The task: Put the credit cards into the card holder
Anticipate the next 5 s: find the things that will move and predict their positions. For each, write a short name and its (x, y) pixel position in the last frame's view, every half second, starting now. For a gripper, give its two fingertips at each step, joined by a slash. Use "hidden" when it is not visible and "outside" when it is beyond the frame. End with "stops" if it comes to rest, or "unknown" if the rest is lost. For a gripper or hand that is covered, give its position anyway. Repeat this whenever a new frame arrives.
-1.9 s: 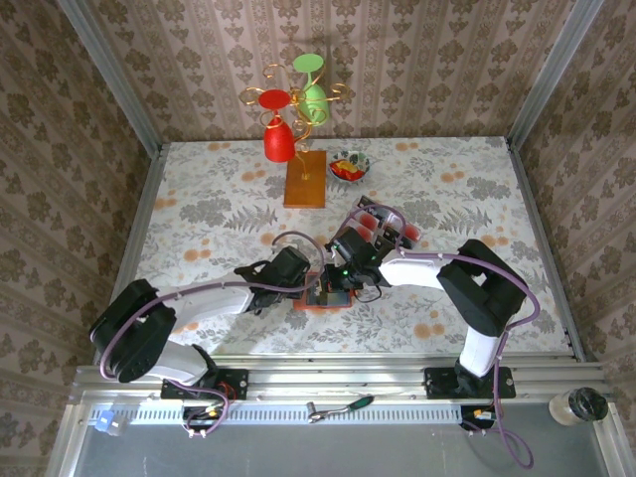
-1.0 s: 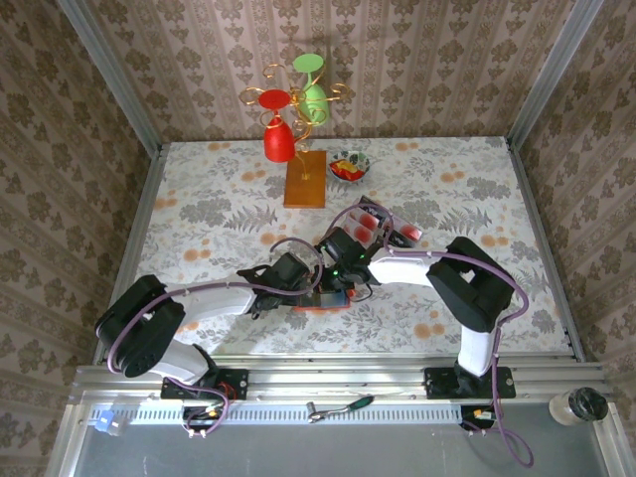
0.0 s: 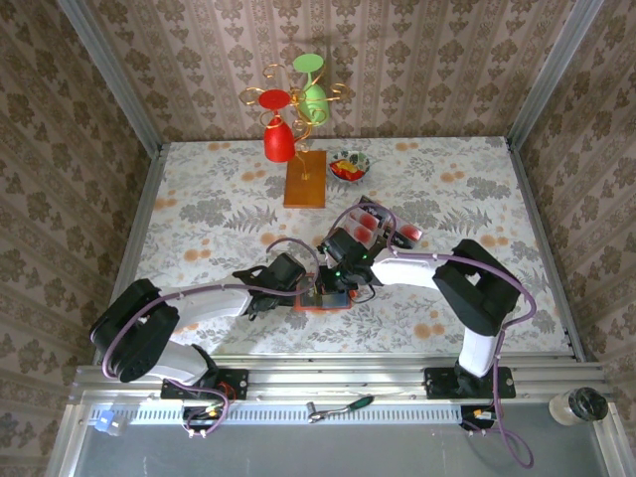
robot's left gripper: (274, 286)/(288, 288) (274, 287)/(288, 289) (271, 284)/(284, 285) (271, 283)/(284, 285) (270, 283)/(283, 284) (271, 280)/(284, 280) (277, 272)/(290, 273) (286, 267)/(299, 268) (309, 274)/(322, 275) (306, 280)/(319, 281) (302, 282)/(315, 283)
robot's right gripper: (318, 288)/(319, 288) (313, 290)/(314, 290) (313, 289)/(314, 289) (316, 290)/(317, 290) (314, 293)/(315, 293) (313, 293)/(314, 293) (313, 288)/(313, 288) (328, 280)/(328, 280) (340, 276)/(341, 276) (337, 281)/(338, 281) (352, 286)/(353, 286)

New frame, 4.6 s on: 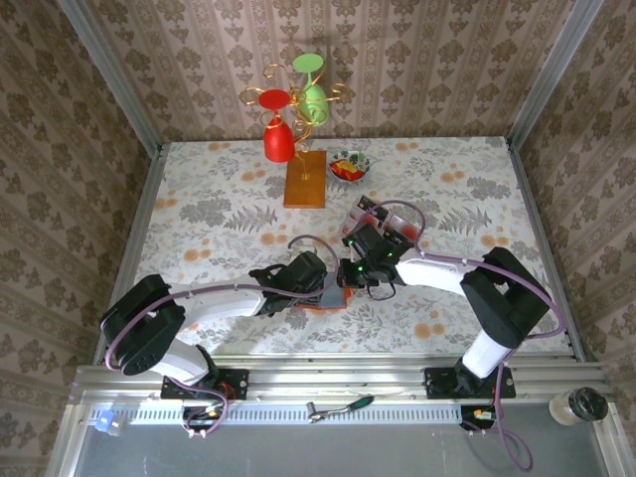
robot's left gripper: (304, 281)/(317, 283) (302, 282)/(314, 283) (301, 282)/(313, 284) (301, 282)/(314, 284) (302, 281)/(316, 283) (303, 283)/(315, 286) (304, 283)/(315, 286) (304, 283)/(315, 286) (301, 283)/(313, 286) (285, 272)/(299, 273) (269, 272)/(283, 272)
robot's right gripper: (339, 280)/(340, 280) (352, 284)/(353, 284) (339, 271)/(340, 271) (337, 279)/(338, 279) (332, 280)/(333, 280) (330, 280)/(330, 280) (328, 277)/(336, 278) (327, 281)/(335, 282) (323, 280)/(331, 281) (311, 277)/(323, 279) (293, 279)/(307, 281)

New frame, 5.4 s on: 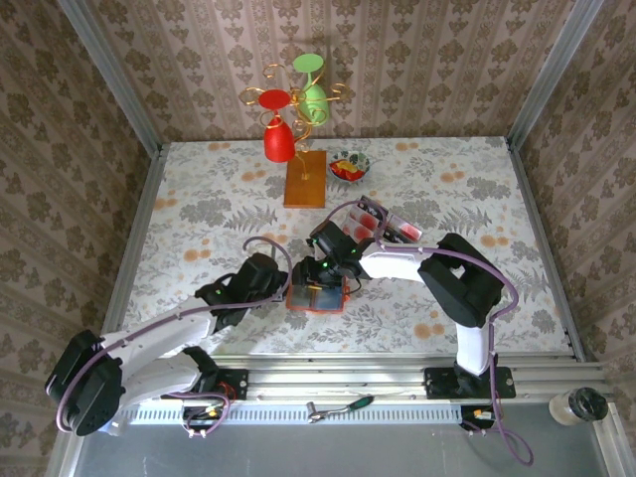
dark credit card: (302, 292) (311, 291) (314, 289) (313, 287) (317, 286) hidden hidden hidden hidden hidden hidden
robot's left gripper: (269, 276)/(283, 277) (279, 284)/(292, 285) (278, 285)/(291, 286) (277, 285)/(290, 286) (279, 285)/(292, 286) (284, 284)/(298, 286) stops
robot's right gripper: (294, 282)/(308, 284) (300, 281)/(314, 284) (304, 277)/(316, 280) (319, 284)/(321, 285) (320, 284)/(322, 283) (320, 285)/(321, 285) (320, 283)/(322, 283) (350, 253)/(360, 252) (382, 260)/(392, 256) (384, 260)/(391, 257) (378, 262)/(383, 260)

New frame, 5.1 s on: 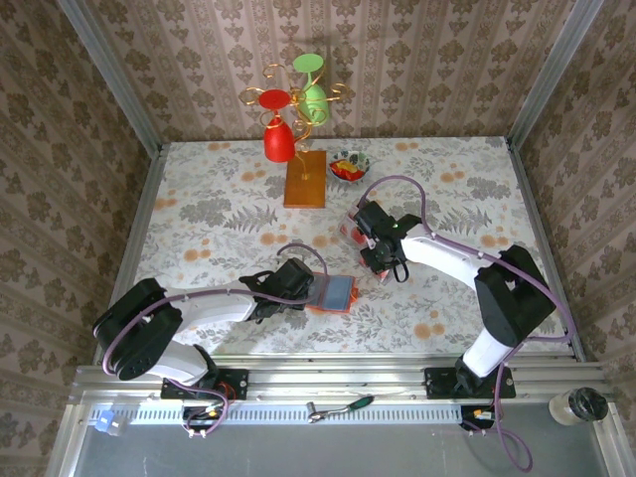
red and white credit card: (379, 268) (379, 268) (378, 268) (377, 267) (372, 265) (350, 264) (327, 288) stops
robot's left gripper: (288, 287)/(301, 290) (287, 287)/(301, 290) (287, 287)/(301, 290) (287, 287)/(301, 290) (288, 288)/(301, 290) (288, 286)/(301, 288) (287, 286)/(300, 288) (281, 287)/(295, 288) (271, 293)/(285, 294) (274, 293)/(288, 294) (286, 286)/(300, 288)
robot's right gripper: (376, 263)/(383, 259) (376, 262)/(384, 258) (376, 262)/(383, 258) (377, 261)/(379, 259) (376, 261)/(377, 260) (349, 258)/(350, 258) (330, 283)/(331, 283) stops

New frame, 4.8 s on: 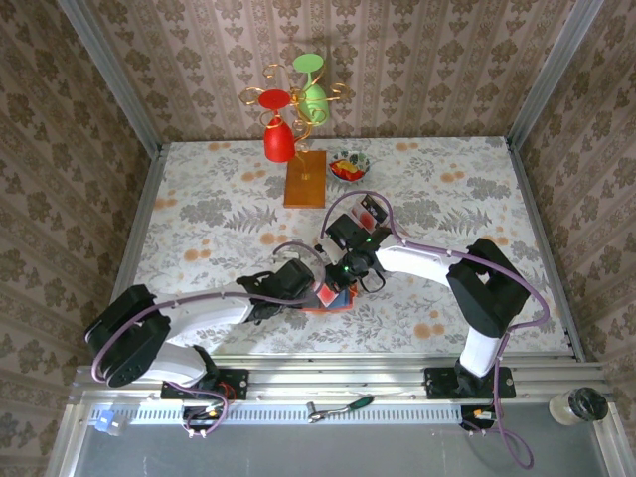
red and white credit card: (326, 292) (327, 293) (331, 288) (333, 283) (323, 284) (318, 289) (320, 287) (334, 281) (340, 278) (335, 275) (335, 276)
robot's right gripper: (330, 284)/(331, 283) (330, 284)/(330, 284) (332, 278)/(333, 277) (336, 274)/(336, 274) (327, 282)/(328, 282) (323, 283)/(324, 283) (324, 283)/(324, 283) (341, 272)/(342, 272) (346, 276)/(346, 276) (341, 272)/(341, 272) (341, 275)/(341, 275)

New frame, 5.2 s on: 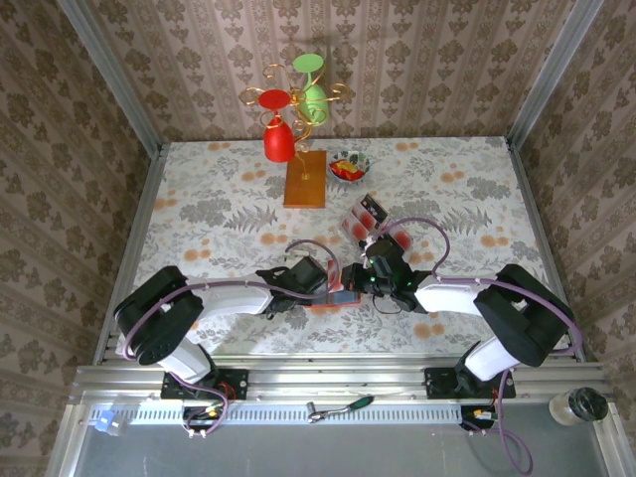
red and white credit card: (335, 276) (335, 276) (334, 273) (334, 277) (335, 280) (334, 284) (334, 285) stops
robot's right gripper: (341, 276)/(341, 276) (341, 276)/(341, 276) (341, 272)/(342, 272) (341, 276)/(341, 276) (342, 281)/(343, 281) (340, 283)/(340, 283) (342, 286)/(342, 286) (342, 286)/(342, 287) stops

